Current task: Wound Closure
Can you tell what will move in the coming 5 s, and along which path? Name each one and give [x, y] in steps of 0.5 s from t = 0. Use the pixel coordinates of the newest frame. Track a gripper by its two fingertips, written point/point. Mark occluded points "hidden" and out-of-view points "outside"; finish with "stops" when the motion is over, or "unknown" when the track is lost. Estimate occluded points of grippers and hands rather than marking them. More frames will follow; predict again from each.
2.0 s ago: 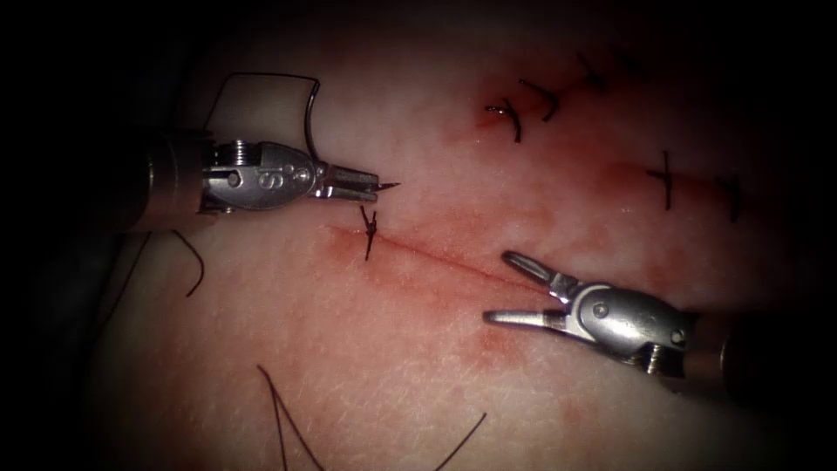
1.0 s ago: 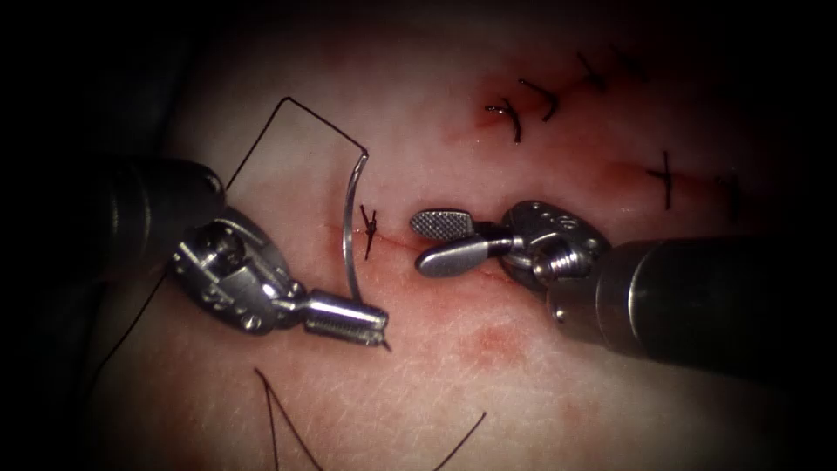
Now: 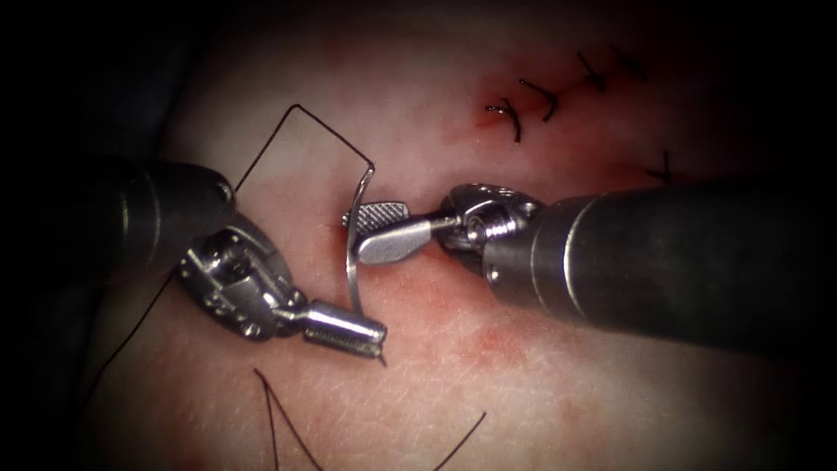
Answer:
curved metal suture needle: [353, 267] [354, 272] [360, 268] [359, 267] [365, 268] [369, 266] [386, 245] [415, 212] [425, 200] [430, 192] [427, 190]
black suture thread: [230, 200] [232, 203] [234, 201] [234, 201] [236, 205] [238, 206] [243, 211] [249, 216] [239, 210] [230, 204] [221, 196]
left gripper: [385, 332]/[381, 351] [386, 338]/[381, 357] [392, 335]/[387, 355] [389, 332]/[384, 352] [394, 334]/[390, 353] [400, 331]/[393, 358] [382, 302]/[366, 378] [364, 271]/[345, 376] [393, 270]/[385, 316] [409, 275]/[409, 286] [407, 288]/[408, 299]
right gripper: [344, 218]/[357, 254] [326, 222]/[337, 255] [323, 230]/[335, 260] [324, 249]/[332, 263] [320, 240]/[332, 256] [319, 231]/[331, 248] [343, 213]/[347, 221] [381, 170]/[381, 182] [403, 145]/[395, 161] [413, 130]/[402, 149] [407, 130]/[396, 149]

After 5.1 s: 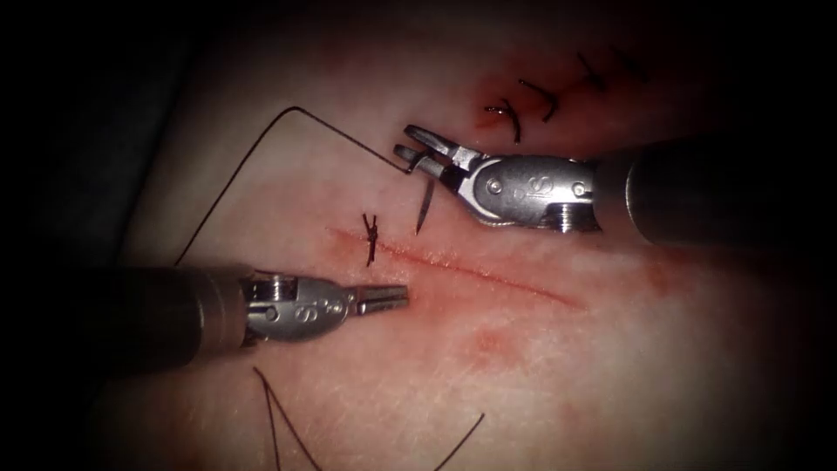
curved metal suture needle: [426, 190] [415, 199] [395, 232] [396, 244] [398, 257] [399, 270] [408, 259] [417, 248] [426, 237] [420, 228] [411, 219]
black suture thread: [220, 195] [206, 214] [191, 237] [197, 244] [203, 251] [209, 258] [216, 253] [223, 248] [230, 243] [227, 230] [224, 216]
left gripper: [407, 290]/[408, 302] [394, 304]/[395, 315] [373, 318]/[373, 328] [374, 315]/[374, 326] [375, 313]/[375, 323] [377, 310]/[377, 321] [388, 307]/[388, 318] [399, 305]/[399, 315] [411, 302]/[411, 313] [396, 306]/[396, 316] [390, 308]/[390, 319]
right gripper: [405, 130]/[395, 149] [396, 151]/[387, 170] [383, 194]/[375, 212] [384, 208]/[376, 226] [386, 222]/[376, 240] [387, 237]/[377, 254] [395, 223]/[384, 241] [403, 209]/[391, 229] [411, 195]/[399, 216] [404, 176]/[393, 197] [391, 163]/[382, 182]

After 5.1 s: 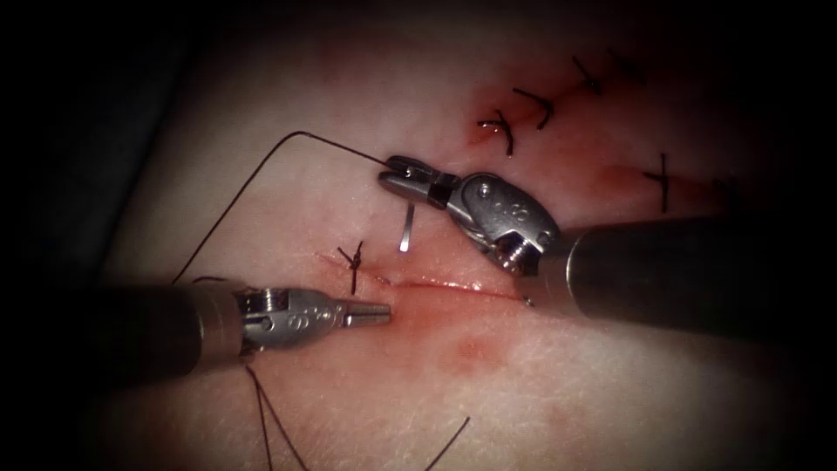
curved metal suture needle: [409, 217] [401, 232] [396, 243] [380, 261] [342, 284] [343, 276] [334, 265] [337, 256] [341, 245] stops
black suture thread: [224, 213] [223, 213] [225, 214] [209, 223] [194, 222] [193, 209] [183, 180] [188, 173] [194, 165] stops
left gripper: [390, 309]/[390, 319] [383, 311]/[383, 321] [377, 311]/[377, 321] [365, 311]/[365, 319] [358, 293]/[358, 305] [361, 297]/[361, 309] [356, 311]/[356, 321] [361, 292]/[365, 320] [372, 274]/[378, 311] [381, 276]/[384, 304] [381, 278]/[383, 308]
right gripper: [388, 161]/[379, 179] [380, 177]/[371, 194] [376, 189]/[368, 205] [358, 217]/[350, 235] [319, 283]/[313, 299] [328, 272]/[322, 299] [369, 233]/[366, 294] [442, 213]/[440, 276] [484, 207]/[482, 270] [477, 215]/[474, 276] [473, 221]/[469, 282]

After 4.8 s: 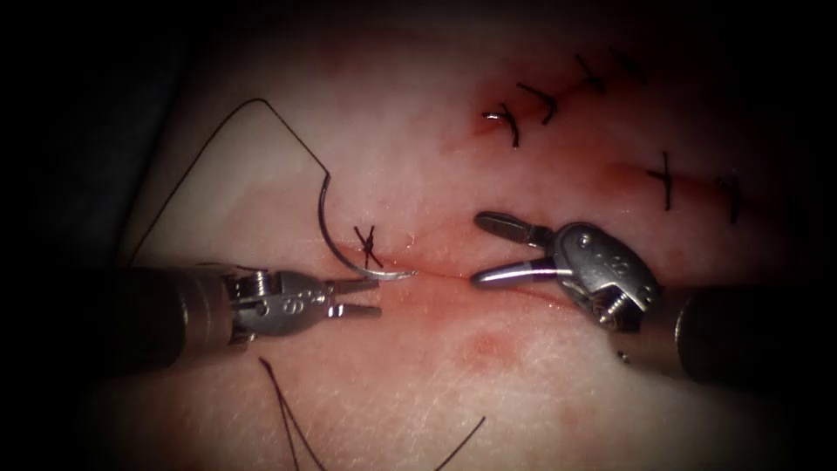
curved metal suture needle: [341, 249] [343, 242] [344, 235] [342, 235] [327, 256] [313, 263] [306, 269] [313, 279] [320, 286] [341, 267] [361, 249]
black suture thread: [194, 164] [200, 157] [206, 151] [203, 150] [178, 154] [167, 140] [165, 125] [175, 127] [183, 137] [204, 151] [225, 165]
left gripper: [379, 283]/[381, 311] [384, 270]/[387, 304] [388, 257]/[393, 296] [391, 253]/[395, 292] [386, 273]/[388, 298] [375, 284]/[373, 303] [371, 301]/[363, 320] [378, 315]/[366, 335] [384, 322]/[371, 344] [391, 305]/[381, 330] [398, 288]/[390, 316]
right gripper: [475, 218]/[471, 280] [471, 224]/[467, 284] [468, 229]/[463, 288] [464, 232]/[460, 291] [462, 233]/[458, 292] [442, 224]/[441, 279] [389, 207]/[398, 255] [329, 215]/[345, 258] [307, 208]/[319, 249] [320, 195]/[328, 226] [333, 182]/[336, 202]

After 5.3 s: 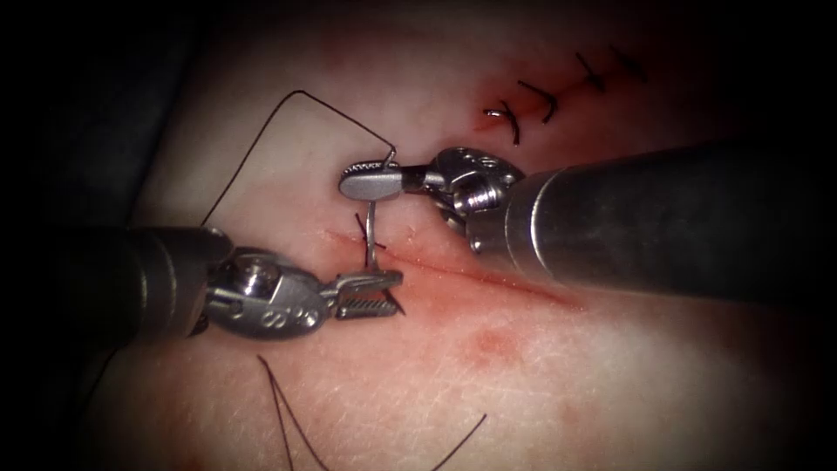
curved metal suture needle: [373, 238] [376, 241] [377, 242] [347, 233] [330, 231] [336, 235] [342, 240] [344, 245] [361, 243] [399, 216] [435, 179]
black suture thread: [238, 173] [235, 171] [233, 169] [209, 154] [198, 148] [205, 154] [213, 160] [217, 164] [226, 167] [241, 171] [245, 173]
left gripper: [402, 277]/[396, 307] [398, 251]/[389, 320] [410, 249]/[403, 315] [403, 256]/[399, 290] [394, 262]/[389, 283] [397, 272]/[391, 293] [399, 282]/[393, 302] [398, 290]/[390, 310] [388, 234]/[374, 339] [373, 292]/[371, 307] [388, 273]/[390, 285]
right gripper: [341, 174]/[341, 188] [341, 176]/[339, 190] [341, 177]/[339, 191] [340, 169]/[337, 200] [334, 171]/[332, 210] [323, 184]/[324, 218] [313, 198]/[317, 226] [305, 213]/[307, 224] [322, 211]/[324, 220] [373, 160]/[368, 175] [420, 118]/[409, 136]

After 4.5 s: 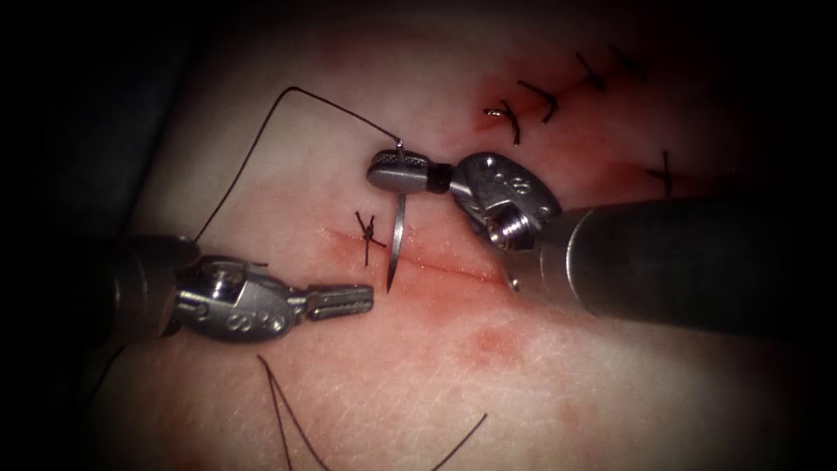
curved metal suture needle: [399, 216] [435, 179] [432, 178] [429, 179] [416, 197] [395, 244] [388, 278] [398, 283] [423, 234] [422, 207] [412, 193]
black suture thread: [241, 171] [245, 173] [231, 179] [222, 187] [211, 205] [202, 249] [210, 282] [220, 289] [229, 243] [229, 213] [227, 192]
left gripper: [373, 292]/[371, 307] [388, 273]/[390, 285] [400, 280]/[400, 292] [403, 286]/[403, 298] [392, 293]/[392, 305] [361, 304]/[361, 316] [342, 310]/[342, 323] [360, 309]/[360, 322] [391, 305]/[392, 317] [402, 302]/[403, 314] [404, 302]/[404, 314]
right gripper: [373, 160]/[368, 175] [420, 118]/[409, 136] [413, 119]/[403, 139] [408, 124]/[398, 145] [398, 153]/[390, 173] [382, 210]/[375, 229] [376, 248]/[369, 264] [385, 255]/[377, 272] [406, 201]/[396, 220] [403, 166]/[393, 185] [392, 145]/[383, 164]

